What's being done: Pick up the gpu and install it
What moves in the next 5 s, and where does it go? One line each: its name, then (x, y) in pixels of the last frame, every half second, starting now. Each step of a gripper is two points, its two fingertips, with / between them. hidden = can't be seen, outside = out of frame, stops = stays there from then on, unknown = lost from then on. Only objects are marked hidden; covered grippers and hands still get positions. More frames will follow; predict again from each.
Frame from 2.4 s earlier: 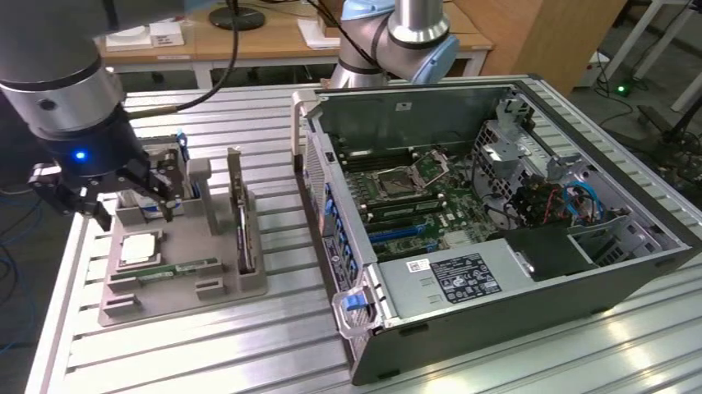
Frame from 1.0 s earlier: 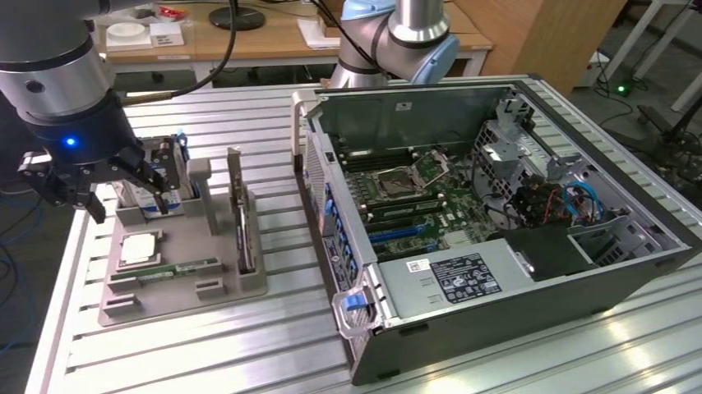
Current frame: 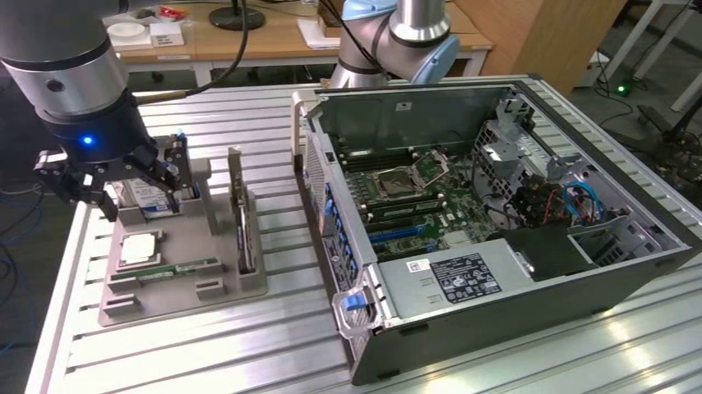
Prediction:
gripper: (172, 209)/(115, 217) (177, 208)/(120, 216) (180, 208)/(123, 216) (182, 208)/(126, 216) (186, 208)/(130, 215) (191, 207)/(135, 215) (196, 207)/(140, 214) (202, 207)/(147, 214) (210, 207)/(155, 214) (221, 206)/(167, 213) (229, 205)/(176, 212)

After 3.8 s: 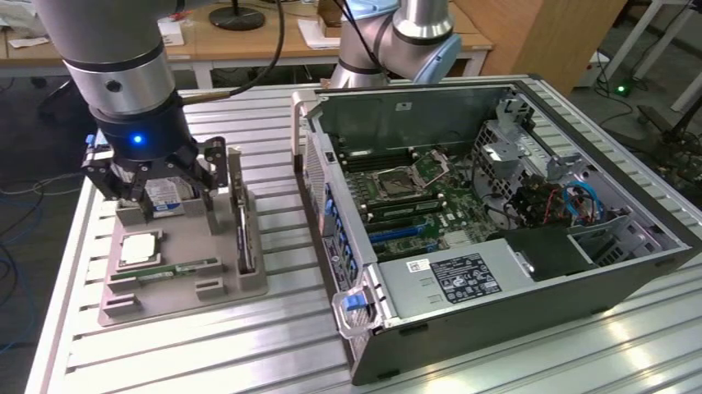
gripper: (207, 207)/(152, 214) (216, 207)/(162, 213) (226, 206)/(172, 212) (234, 205)/(181, 211) (238, 204)/(185, 211) (239, 204)/(186, 211) (247, 203)/(195, 210) (250, 202)/(198, 210) (252, 202)/(200, 210) stops

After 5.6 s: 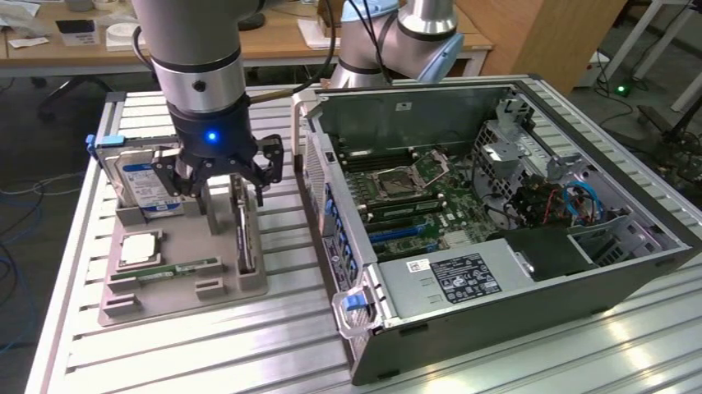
gripper: (257, 202)/(206, 209) (257, 202)/(206, 209) (257, 203)/(206, 209) (258, 206)/(207, 213) (260, 209)/(210, 216) (261, 211)/(212, 218) (263, 212)/(214, 219) (263, 215)/(215, 222) (263, 218)/(215, 224) (264, 221)/(216, 228) (265, 229)/(219, 236)

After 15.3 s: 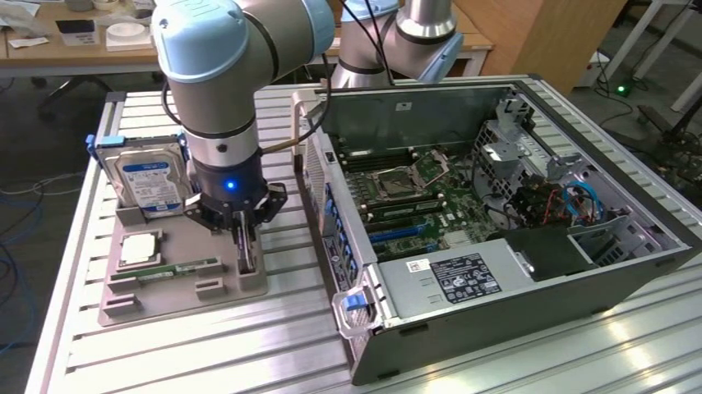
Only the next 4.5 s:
graphics card: (242, 221) (242, 221) (242, 221) (242, 220) (241, 217) (241, 213) (240, 209) (239, 205) stops
gripper: (251, 237)/(238, 239) (251, 237)/(238, 239) (251, 237)/(238, 239) (251, 236)/(238, 238) (250, 233)/(237, 235) (250, 229)/(237, 231) (249, 226)/(236, 228) (249, 222)/(235, 224) (248, 219)/(235, 221) (248, 216)/(234, 218)

